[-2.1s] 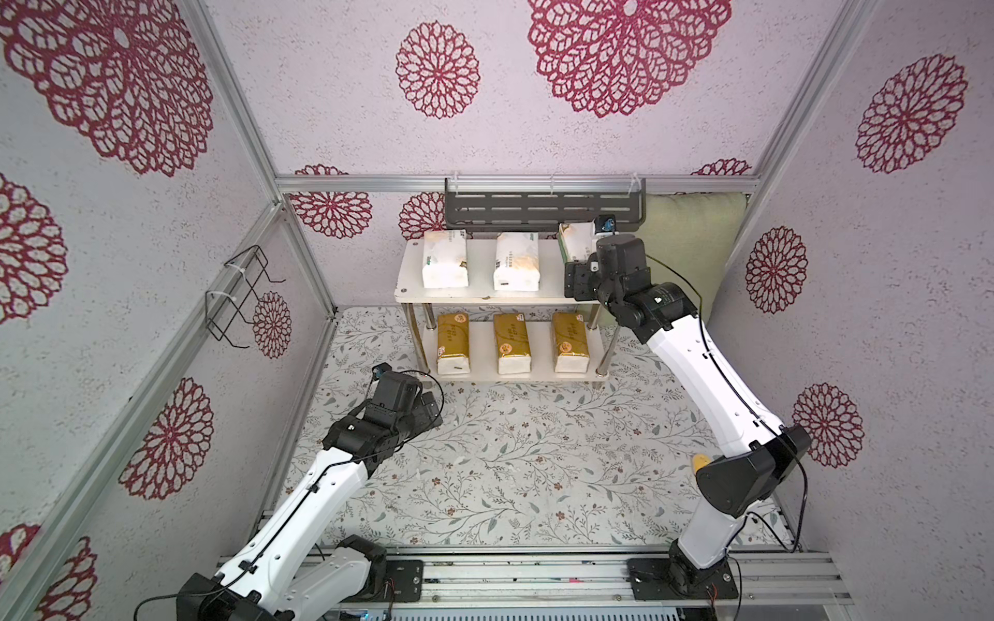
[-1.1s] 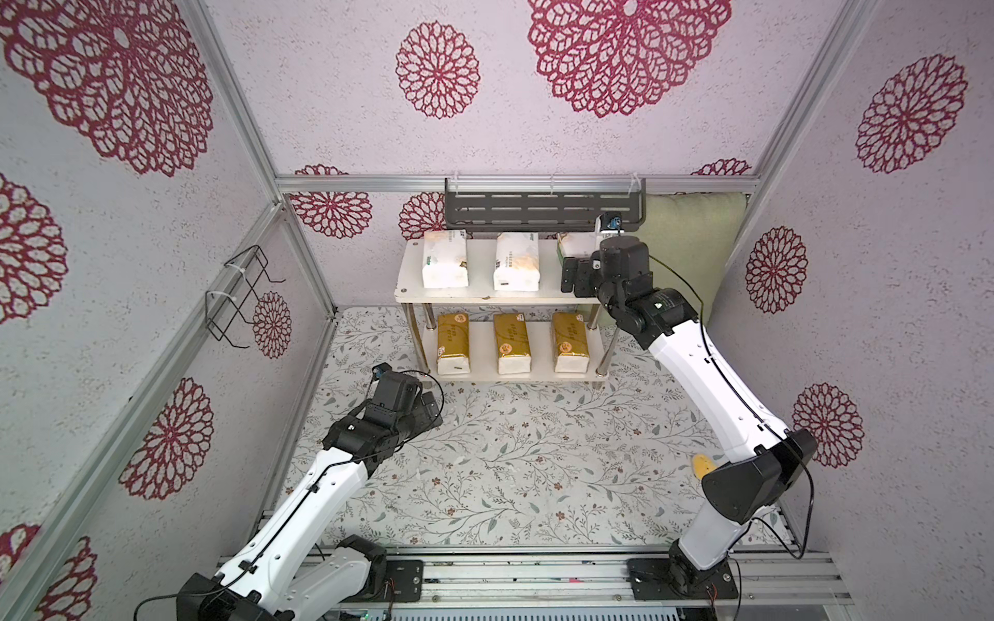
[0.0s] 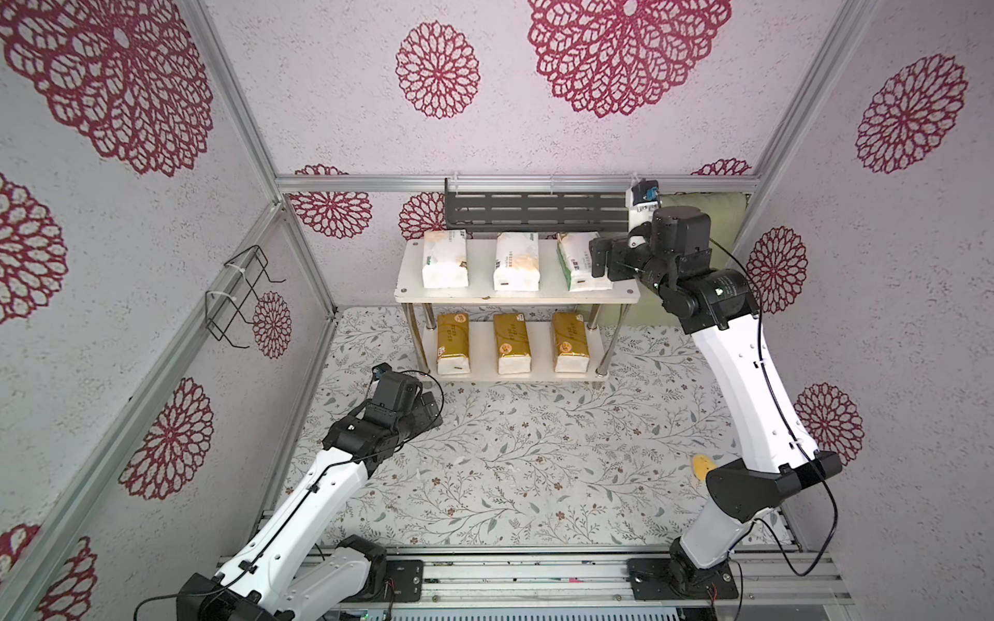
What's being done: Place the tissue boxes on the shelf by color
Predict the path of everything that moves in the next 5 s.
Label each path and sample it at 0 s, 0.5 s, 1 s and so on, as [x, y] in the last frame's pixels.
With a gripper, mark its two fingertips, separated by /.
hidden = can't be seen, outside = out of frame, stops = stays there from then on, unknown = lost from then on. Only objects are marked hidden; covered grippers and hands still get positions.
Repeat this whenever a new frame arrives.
robot's right gripper: [592, 244]/[641, 238] [604, 268]/[647, 257] [596, 280]/[634, 266] [590, 282]/[625, 268] [586, 282]/[620, 270] [585, 279]/[619, 268] [585, 278]/[619, 268] [583, 279]/[618, 268] [575, 275]/[615, 261] [523, 295]/[557, 275] [522, 286]/[547, 274]

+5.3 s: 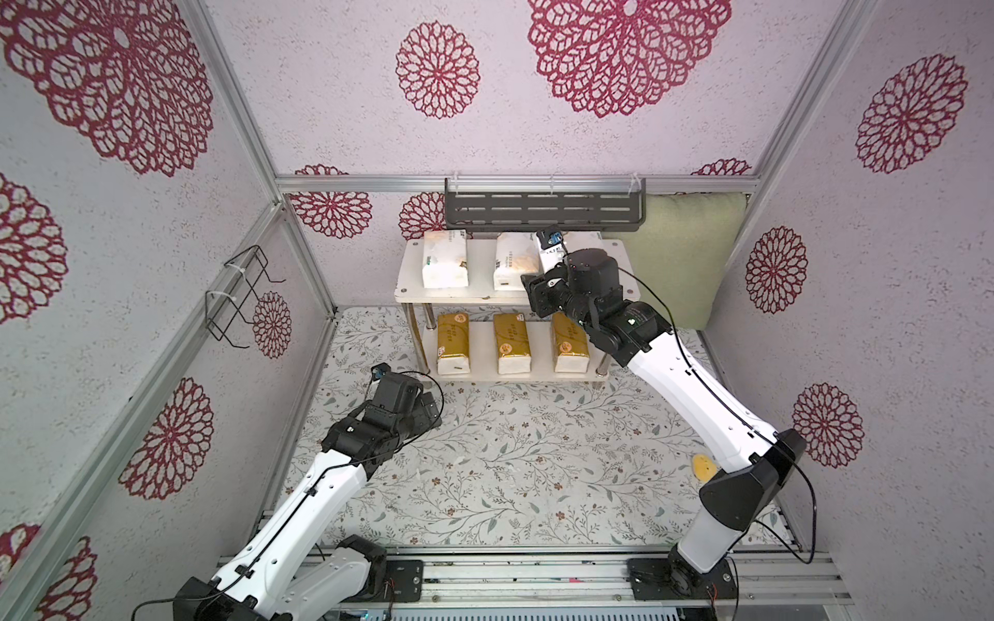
robot's right gripper: [523, 278]/[549, 267] [526, 277]/[552, 267] [529, 276]/[555, 266] [523, 282]/[561, 267] [573, 283]/[621, 270] [624, 264]/[674, 258] [603, 265]/[647, 257] [590, 269]/[630, 260] [582, 270]/[618, 261] [574, 274]/[608, 266] [573, 274]/[607, 267]

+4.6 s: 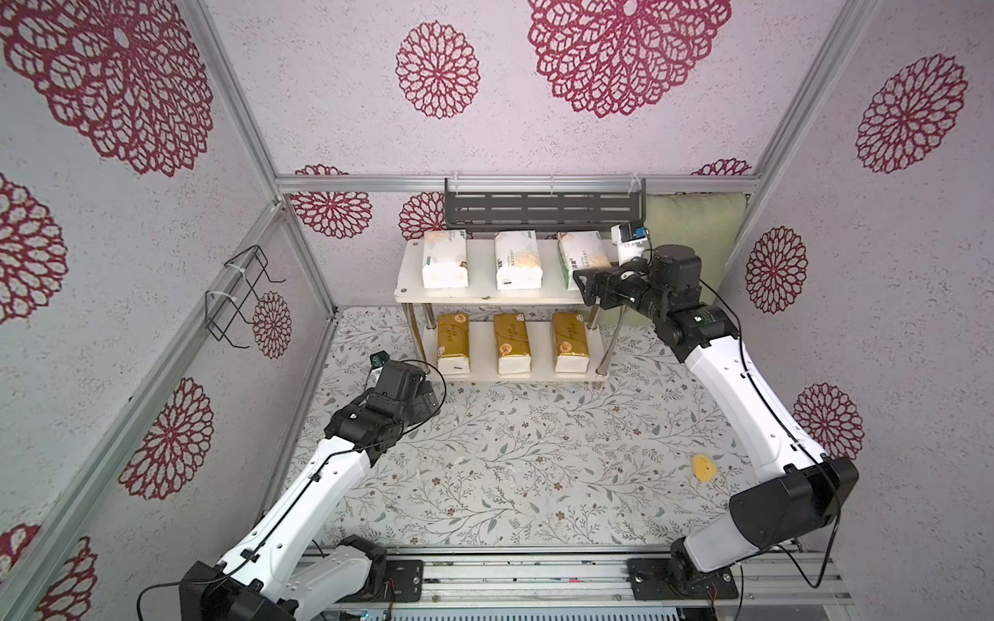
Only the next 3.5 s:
robot's left gripper: [388, 411]/[428, 396] [388, 411]/[428, 395] [387, 411]/[428, 395] [367, 406]/[408, 387] [330, 397]/[369, 372] [307, 406]/[345, 383] [328, 396]/[366, 379] [341, 393]/[379, 381]
robot's right gripper: [574, 274]/[609, 266] [573, 274]/[607, 267] [576, 269]/[615, 260] [608, 268]/[654, 261] [640, 312]/[685, 314] [637, 378]/[678, 382] [637, 391]/[677, 396] [641, 390]/[682, 396]

